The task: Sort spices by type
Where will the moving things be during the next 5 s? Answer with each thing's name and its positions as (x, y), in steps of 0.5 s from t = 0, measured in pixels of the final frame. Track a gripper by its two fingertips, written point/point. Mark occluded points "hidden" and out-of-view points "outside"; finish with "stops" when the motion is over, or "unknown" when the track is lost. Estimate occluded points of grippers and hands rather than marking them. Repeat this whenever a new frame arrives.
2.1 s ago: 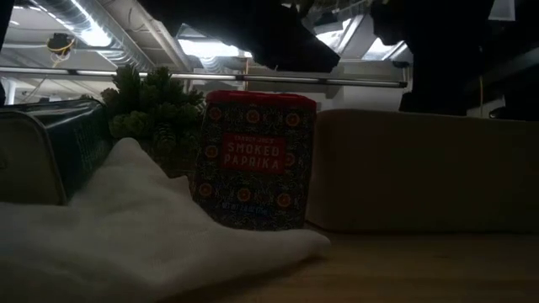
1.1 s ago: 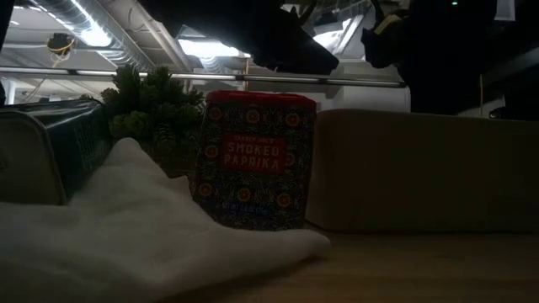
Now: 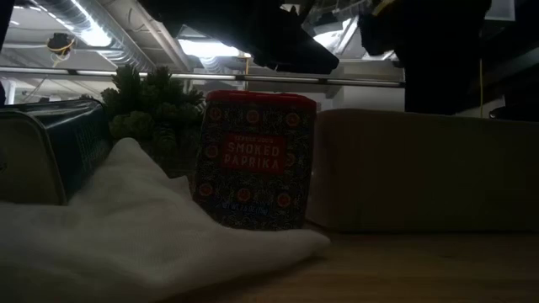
left gripper: (331, 72)/(339, 61) (332, 72)/(339, 61) (329, 72)/(337, 60) (322, 69)/(329, 55) (317, 67)/(324, 52) (316, 69)/(322, 52) (315, 70)/(322, 53) (315, 71)/(322, 54) (315, 70)/(322, 54) (309, 59)/(315, 43) (300, 42)/(304, 24)
right gripper: (419, 164)/(435, 164) (425, 114)/(444, 112) (443, 91)/(465, 88) (469, 86)/(492, 83) (498, 97)/(521, 94) (500, 118)/(524, 115) (499, 138)/(523, 135) (500, 150)/(522, 148) (503, 158)/(521, 157) (503, 148)/(520, 147) (501, 126)/(518, 125)

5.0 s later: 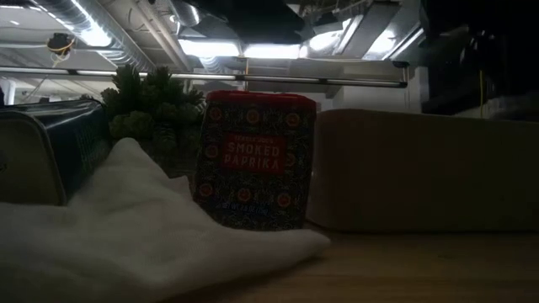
spice jar with purple label: hidden (435, 88) (338, 93) hidden hidden hidden hidden hidden hidden hidden hidden
left gripper: (300, 42)/(304, 24) (261, 40)/(266, 28) (248, 53)/(257, 45) (241, 72)/(250, 65) (234, 90)/(242, 84) (227, 108)/(235, 102) (221, 122)/(229, 116) (221, 122)/(229, 116) (221, 121)/(229, 116) (208, 121)/(217, 116) (178, 122)/(186, 117)
right gripper: (501, 126)/(518, 125) (428, 61)/(448, 61) (344, 66)/(358, 70) (312, 95)/(323, 99) (293, 111)/(303, 115) (283, 120)/(292, 124) (275, 128)/(284, 132) (275, 133)/(284, 138) (275, 136)/(284, 141) (284, 137)/(293, 141) (306, 138)/(315, 141)

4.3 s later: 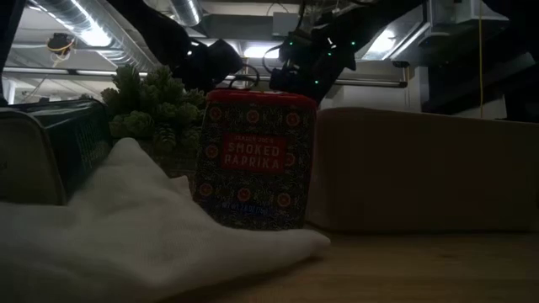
left gripper: (221, 120)/(229, 115) (190, 121)/(199, 117) (160, 122)/(168, 118) (139, 125)/(149, 121) (127, 133)/(137, 128) (125, 145)/(136, 140) (126, 152)/(137, 147) (128, 146)/(139, 141) (151, 102)/(162, 95) (170, 87)/(181, 80) (180, 99)/(191, 92)
right gripper: (275, 136)/(284, 141) (297, 138)/(306, 141) (320, 139)/(329, 141) (331, 139)/(340, 141) (334, 139)/(343, 141) (334, 139)/(343, 141) (338, 138)/(346, 140) (345, 127)/(352, 127) (354, 107)/(359, 105) (358, 100)/(363, 98) (359, 101)/(363, 99)

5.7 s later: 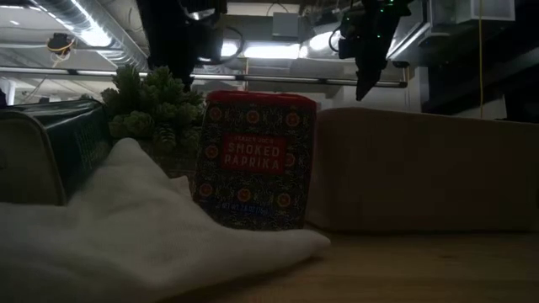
left gripper: (173, 125)/(185, 118) (166, 147)/(179, 141) (168, 136)/(181, 130) (170, 124)/(183, 119) (162, 118)/(175, 112) (114, 129)/(131, 126) (67, 140)/(86, 139) (38, 152)/(59, 151) (38, 164)/(59, 162) (38, 160)/(55, 158) (11, 127)/(26, 123)

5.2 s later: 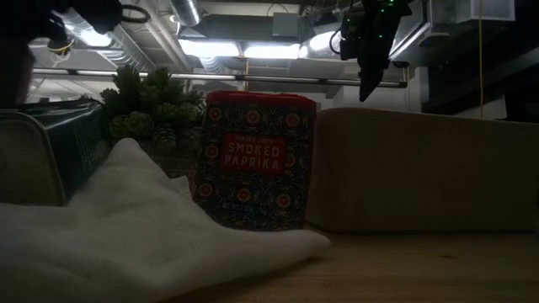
left gripper: (0, 114)/(15, 109) outside (39, 25)/(99, 24) (32, 48)/(98, 44) (34, 46)/(87, 39) (82, 42)/(105, 36) (185, 49)/(201, 44) (253, 67)/(263, 63) (262, 99)/(272, 97) (250, 104)/(261, 100) (247, 104)/(262, 101)
right gripper: (360, 101)/(365, 99) (360, 101)/(365, 99) (360, 101)/(365, 99) (360, 101)/(365, 99) (360, 101)/(365, 99) (360, 101)/(365, 99) (360, 101)/(365, 99) (356, 100)/(360, 98) (349, 98)/(353, 97) stops

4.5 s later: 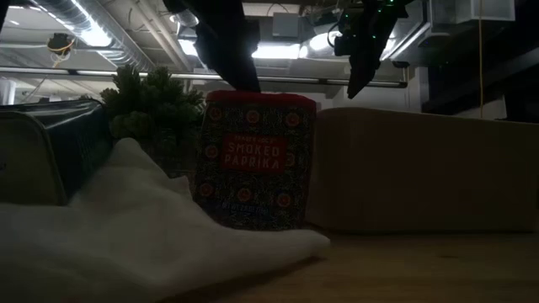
smoked paprika tin: (254, 161) (254, 161) (247, 151) (251, 156) (255, 161) (257, 164) (258, 164) (259, 163) (209, 115) (158, 68) (118, 29)
dark green tin: (47, 152) (47, 152) (34, 144) stops
left gripper: (250, 104)/(261, 100) (247, 104)/(262, 101) (242, 94)/(256, 97) (242, 97)/(256, 98) (242, 99)/(257, 99) (241, 102)/(257, 100) (240, 104)/(255, 101) (237, 120)/(251, 109) (191, 80)/(211, 72) (146, 40)/(170, 34) (109, 8)/(138, 4)

